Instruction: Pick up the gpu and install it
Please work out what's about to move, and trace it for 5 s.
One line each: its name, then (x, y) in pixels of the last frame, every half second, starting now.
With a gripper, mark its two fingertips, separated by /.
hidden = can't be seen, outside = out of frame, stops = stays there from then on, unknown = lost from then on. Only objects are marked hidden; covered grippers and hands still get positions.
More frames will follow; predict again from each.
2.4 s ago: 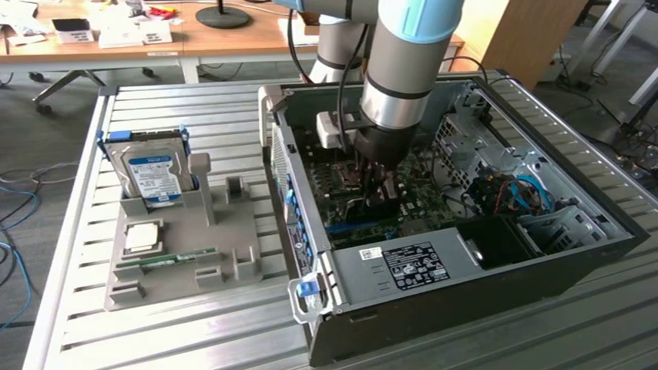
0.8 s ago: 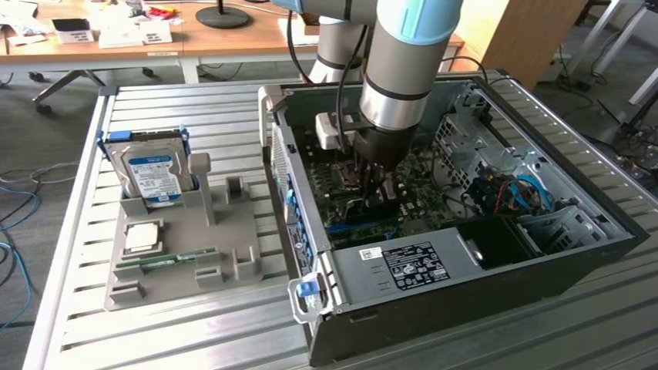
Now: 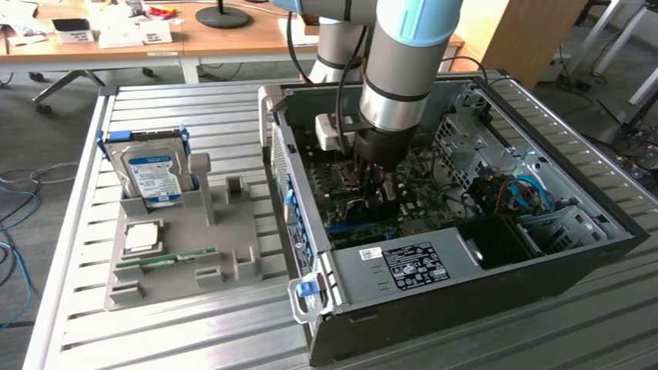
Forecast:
gripper: (362, 204)/(365, 212) (362, 204)/(365, 212) (362, 204)/(365, 212) (361, 204)/(365, 213) (361, 204)/(365, 213) (361, 203)/(364, 214) (360, 199)/(367, 217) (359, 194)/(368, 220) (359, 193)/(369, 219) (360, 187)/(371, 213) (362, 180)/(372, 207)

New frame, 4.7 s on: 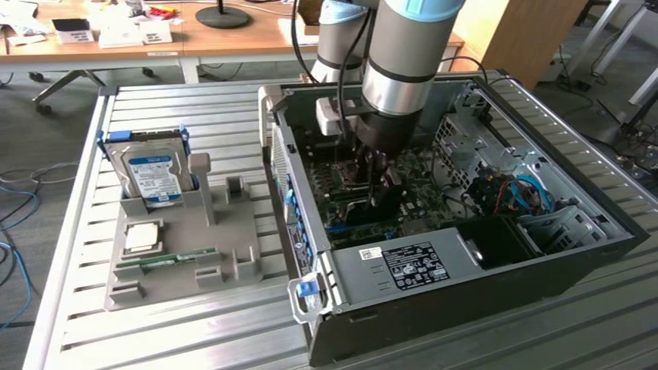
gripper: (361, 184)/(371, 211) (363, 178)/(373, 204) (364, 171)/(375, 198) (366, 164)/(377, 191) (367, 160)/(378, 187) (367, 159)/(379, 186) (367, 159)/(379, 186) (367, 159)/(379, 186) (368, 165)/(376, 183) (370, 170)/(374, 179) (372, 174)/(372, 174)

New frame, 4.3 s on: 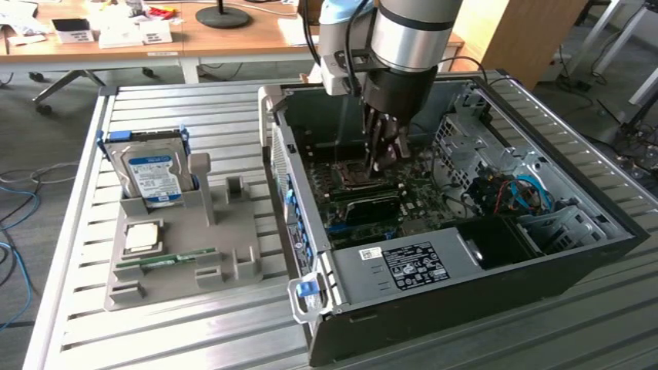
gripper: (369, 167)/(375, 181) (371, 173)/(373, 176) (372, 174)/(372, 174) (372, 174)/(372, 174) (372, 175)/(372, 176) stops

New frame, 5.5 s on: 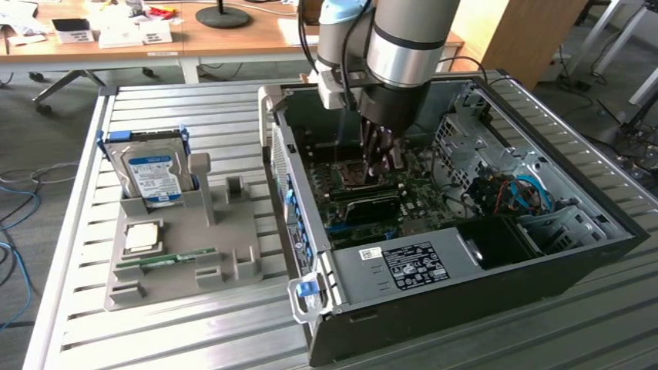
gripper: (369, 181)/(369, 181) (368, 185)/(368, 185) (367, 187)/(367, 187) (367, 187)/(367, 188) (366, 190)/(366, 191) (365, 194)/(365, 194) stops

